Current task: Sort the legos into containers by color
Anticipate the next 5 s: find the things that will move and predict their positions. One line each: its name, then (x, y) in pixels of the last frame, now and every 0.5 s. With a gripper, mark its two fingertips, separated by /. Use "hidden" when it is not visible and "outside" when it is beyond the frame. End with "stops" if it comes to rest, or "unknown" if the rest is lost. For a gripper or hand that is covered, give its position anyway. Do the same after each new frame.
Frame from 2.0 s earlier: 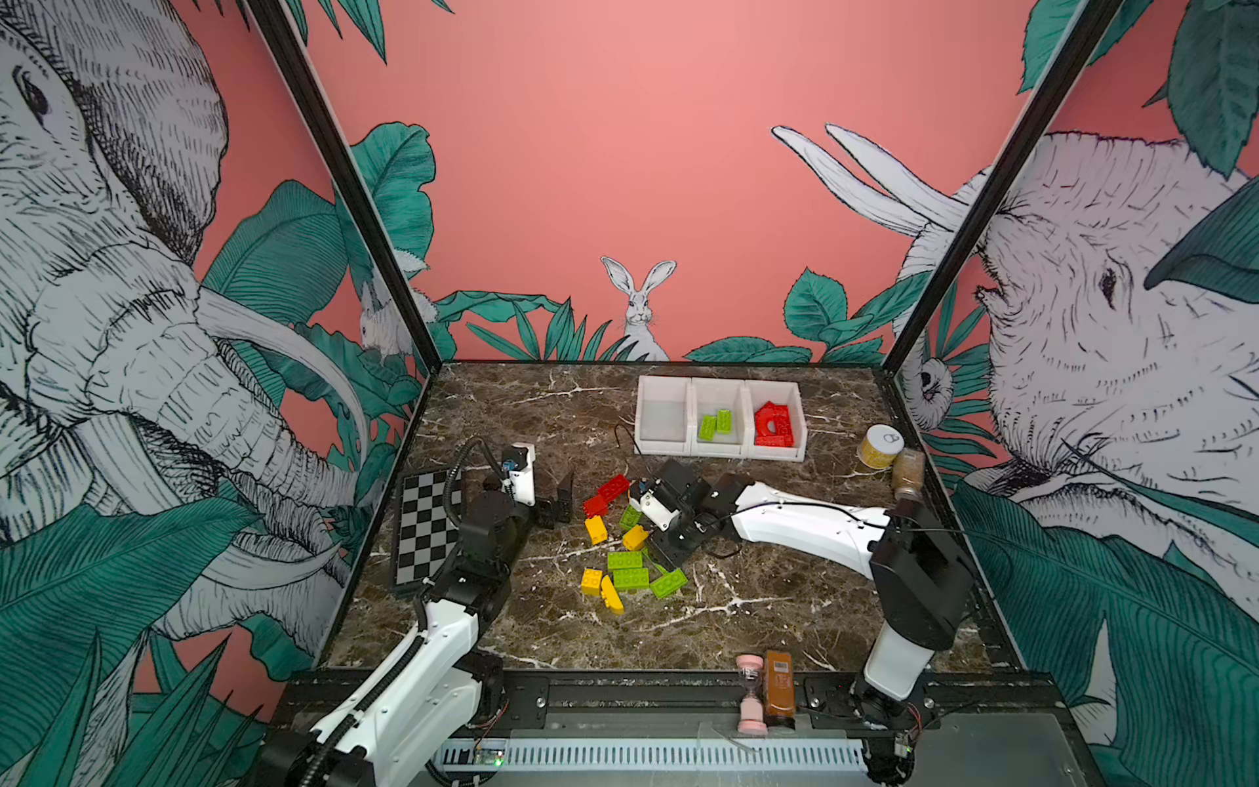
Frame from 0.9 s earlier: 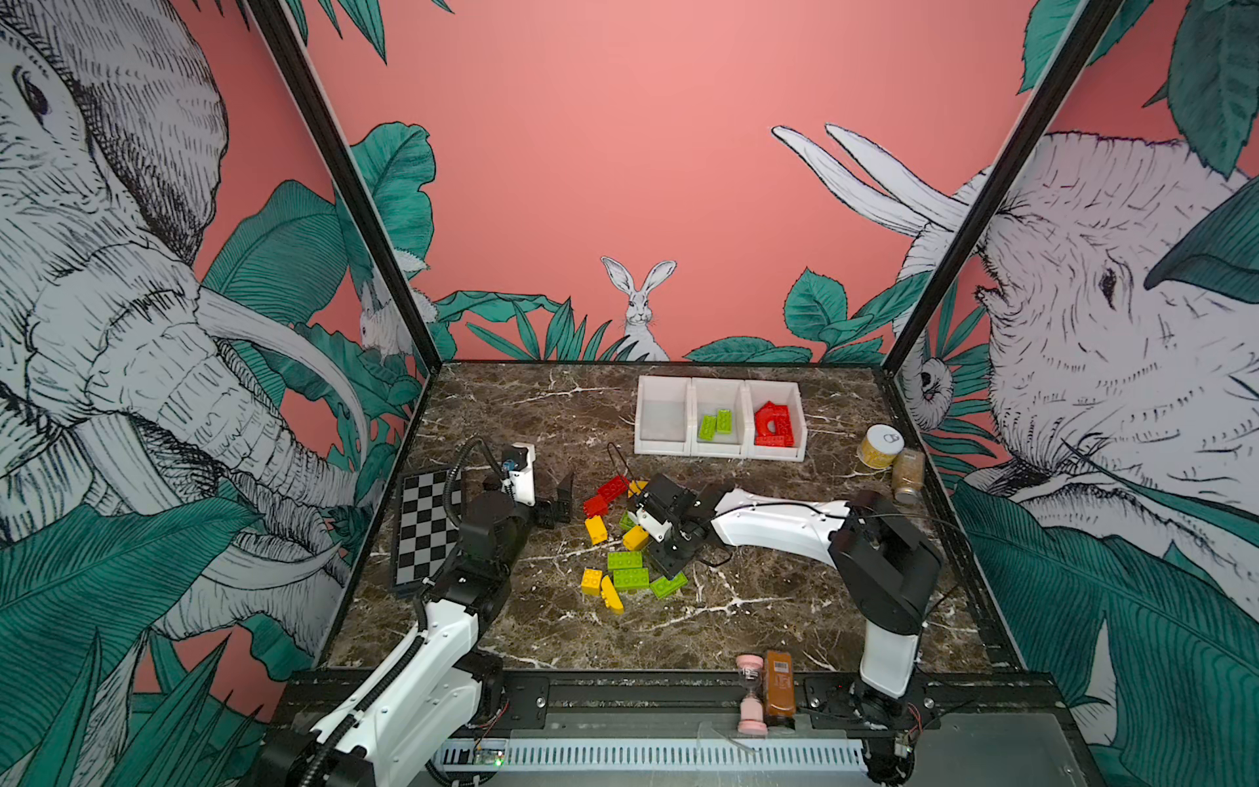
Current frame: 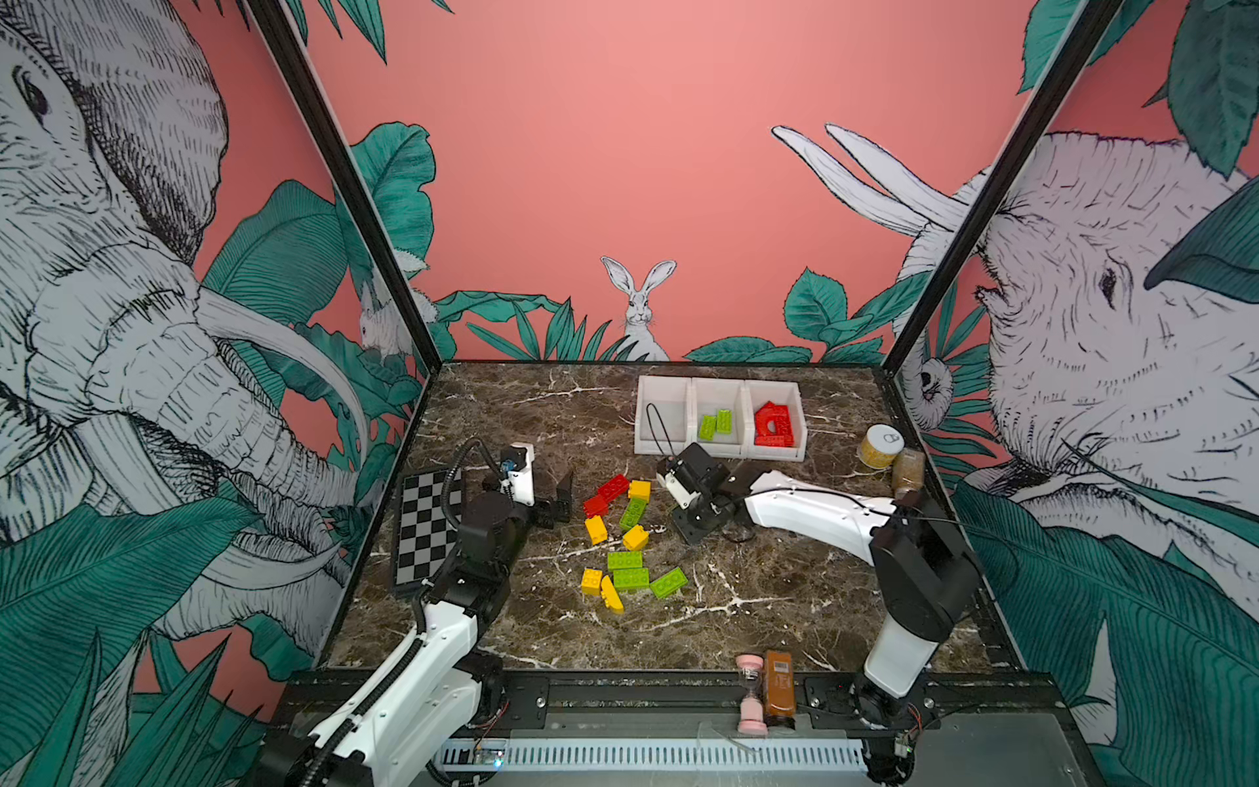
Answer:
robot's right gripper: (679, 526)/(689, 519) (712, 433)/(723, 429) (715, 400)/(726, 398) (703, 401)/(714, 401) (696, 403)/(714, 402) (692, 440)/(719, 434) (655, 547)/(689, 529) (648, 583)/(682, 561) (652, 592)/(685, 569) stops

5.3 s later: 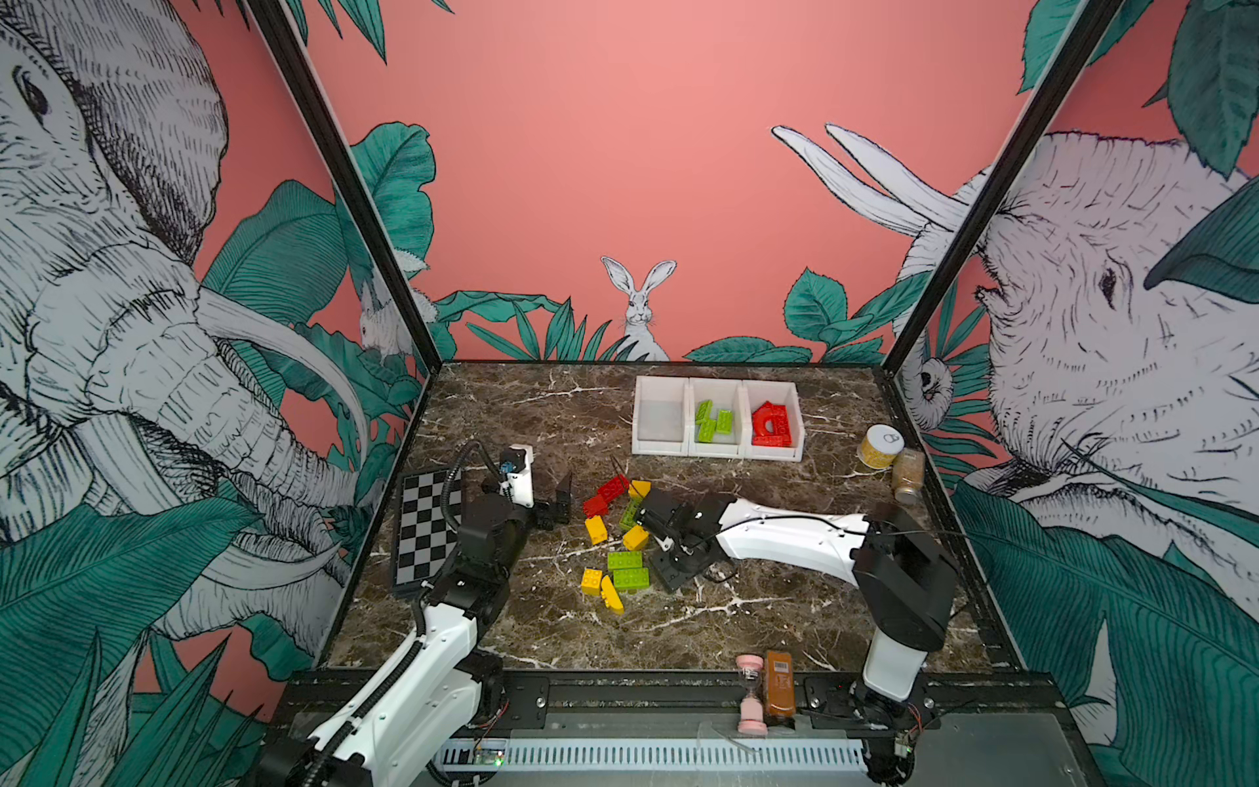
robot's left gripper: (521, 467)/(569, 473) (521, 467)/(569, 473) (521, 467)/(569, 473) (521, 468)/(570, 474) (521, 468)/(569, 474) (518, 468)/(567, 474) (511, 470)/(561, 473) (501, 472)/(552, 470) (493, 473)/(545, 470) stops
robot's right gripper: (663, 576)/(687, 560) (695, 450)/(721, 441) (706, 398)/(730, 394) (704, 397)/(727, 394) (700, 399)/(730, 395) (678, 450)/(707, 440) (616, 570)/(641, 552) (594, 598)/(617, 584) (601, 608)/(619, 597) stops

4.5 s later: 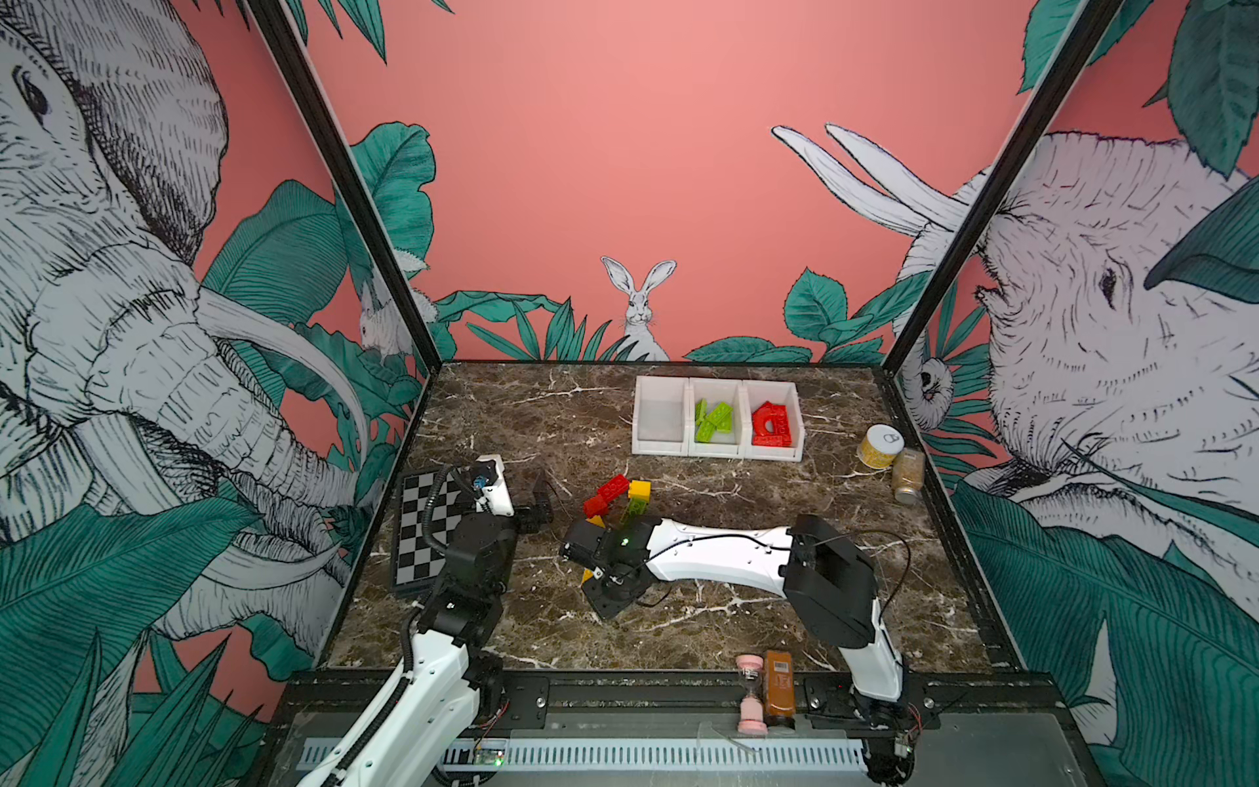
long yellow lego brick: hidden hidden hidden (651, 468) hidden hidden hidden (653, 427) hidden (655, 427) (655, 427)
robot's right gripper: (601, 609)/(615, 600) (607, 607)/(616, 601) (613, 601)/(620, 596) (642, 499)/(649, 496) (671, 410)/(678, 408) (663, 403)/(669, 402) (655, 409)/(665, 408) (647, 439)/(671, 431) (630, 532)/(655, 515) (626, 544)/(651, 527) (624, 549)/(646, 533)

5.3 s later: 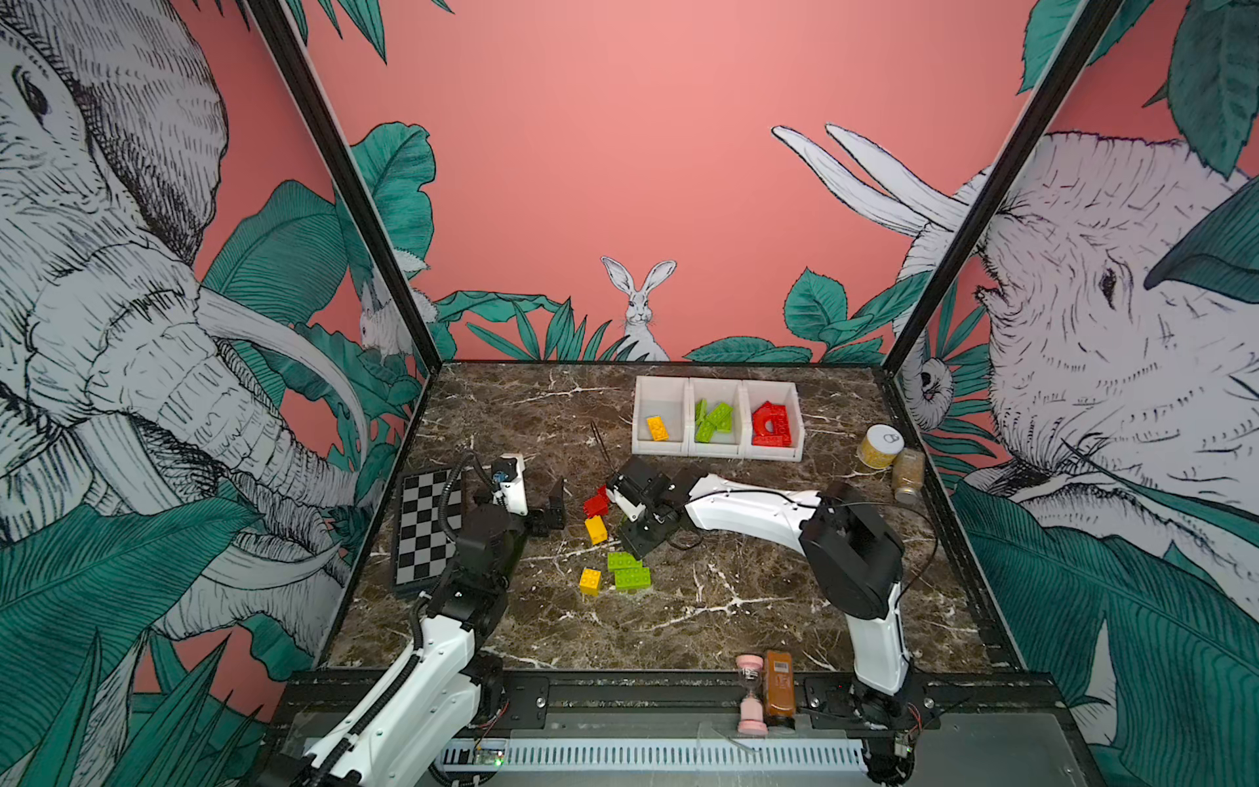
robot's right gripper: (624, 549)/(643, 536) (630, 545)/(644, 535) (647, 522)/(662, 513) (660, 425)/(675, 419) (658, 408)/(672, 402) (659, 406)/(679, 398) (655, 444)/(685, 432) (620, 547)/(659, 532) (613, 570)/(654, 553) (613, 586)/(652, 567) (623, 587)/(656, 570)

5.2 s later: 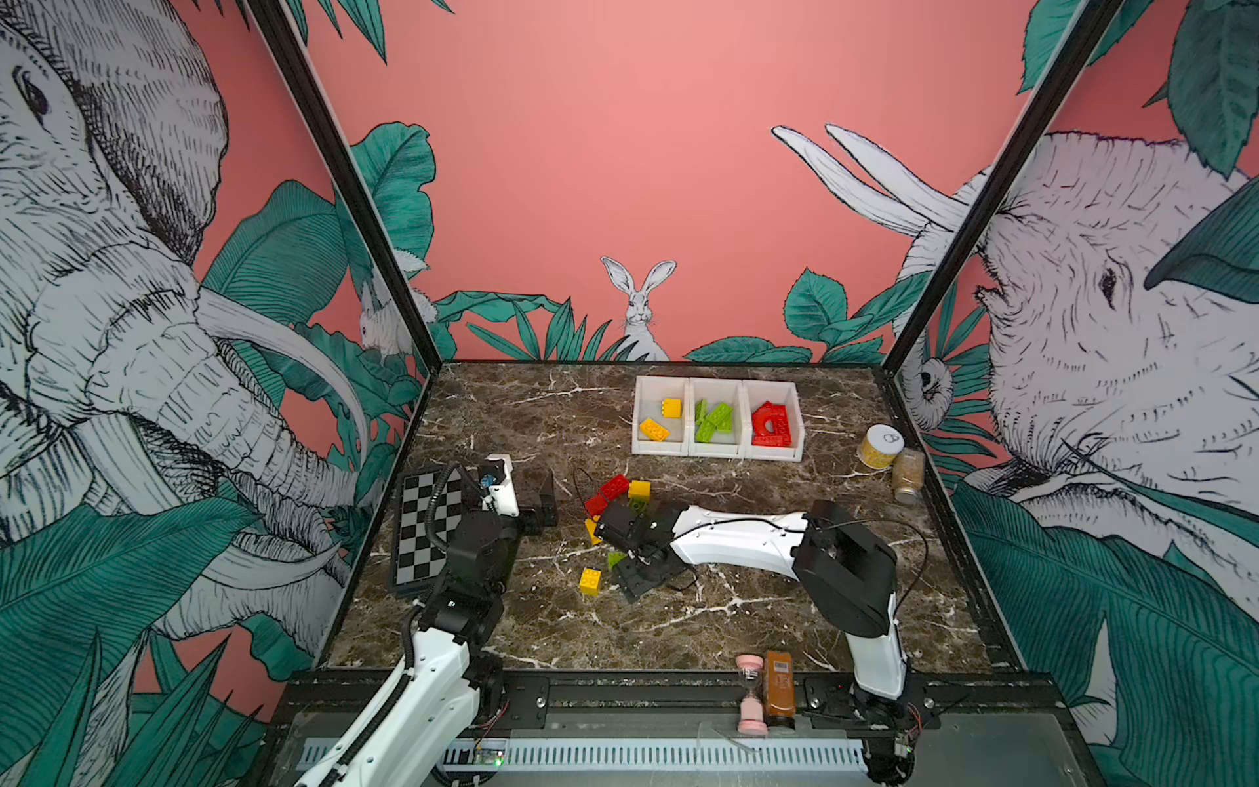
robot's right gripper: (629, 589)/(662, 572) (632, 587)/(663, 572) (661, 537)/(690, 527) (698, 434)/(726, 428) (703, 403)/(730, 399) (700, 407)/(733, 401) (664, 468)/(700, 457) (620, 539)/(656, 522) (604, 556)/(639, 537) (610, 569)/(643, 550) (616, 564)/(642, 549)

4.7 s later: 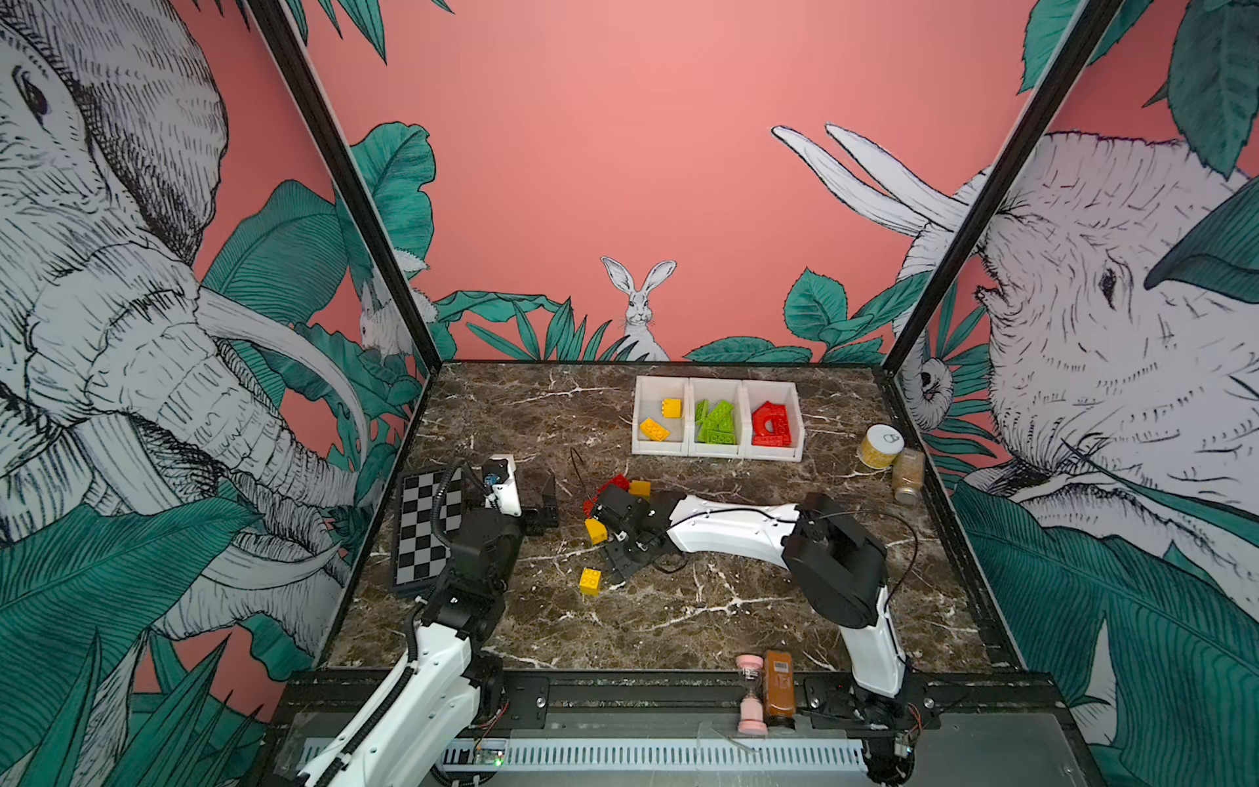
robot's right gripper: (612, 567)/(642, 550) (620, 562)/(646, 547) (654, 489)/(680, 478) (690, 417)/(715, 411) (698, 403)/(722, 399) (694, 401)/(729, 395) (647, 481)/(671, 460) (589, 579)/(604, 546) (582, 594)/(595, 562) (584, 596)/(595, 570) (586, 591)/(594, 573)

